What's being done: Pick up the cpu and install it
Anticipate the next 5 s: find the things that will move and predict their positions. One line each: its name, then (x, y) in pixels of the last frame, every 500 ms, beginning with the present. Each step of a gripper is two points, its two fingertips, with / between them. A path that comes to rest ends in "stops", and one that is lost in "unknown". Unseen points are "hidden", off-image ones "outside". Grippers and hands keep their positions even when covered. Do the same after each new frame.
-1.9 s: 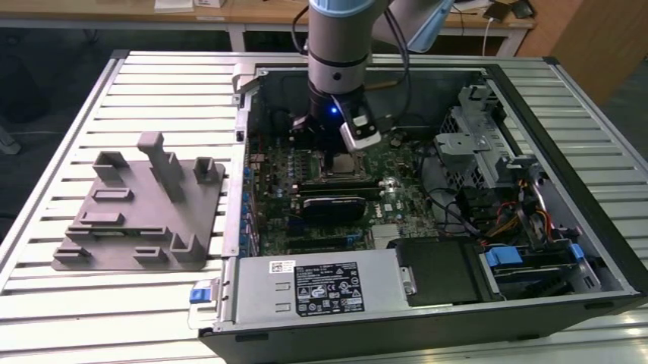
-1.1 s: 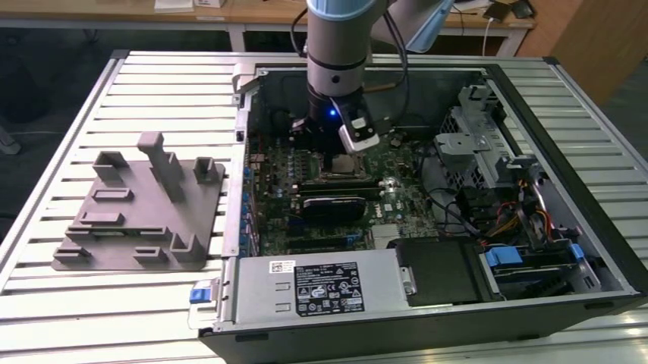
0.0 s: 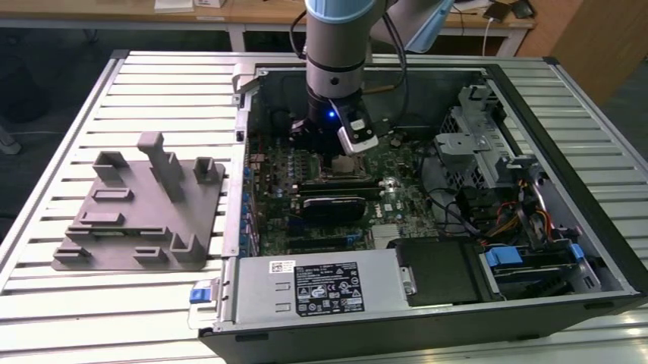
gripper: (327, 169)/(326, 169) (327, 169)/(326, 168) (327, 168)/(326, 168) (327, 166)/(327, 166) (327, 164)/(327, 164) (327, 162)/(327, 162) (327, 161)/(327, 161) (328, 161)/(328, 161) (334, 161)/(334, 161) (342, 161)/(342, 161) (345, 161)/(345, 161)

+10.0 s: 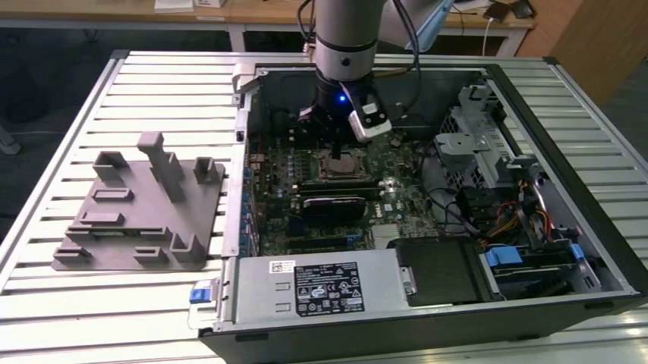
gripper: (335, 158)/(335, 158) (328, 159)/(327, 159) (320, 159)/(320, 159) (315, 158)/(314, 158) (313, 155)/(313, 155) (314, 151)/(313, 151) (313, 149)/(312, 149) (309, 146)/(309, 146) (308, 143)/(308, 143) (308, 140)/(308, 140) (308, 137)/(307, 137)

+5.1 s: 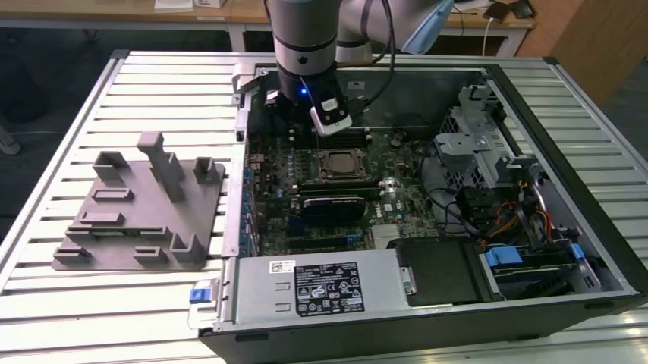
metal CPU socket lever: (317, 139) (317, 139) (318, 139) (323, 140) (330, 141) (335, 143) stops
gripper: (308, 136)/(307, 136) (308, 135)/(308, 135) (309, 135)/(309, 135) (314, 135)/(314, 135) (322, 135)/(322, 135) (328, 135)/(328, 135) (328, 135)/(328, 135) (331, 136)/(331, 136) (334, 137)/(334, 137) (338, 138)/(338, 138) (339, 139)/(339, 139)

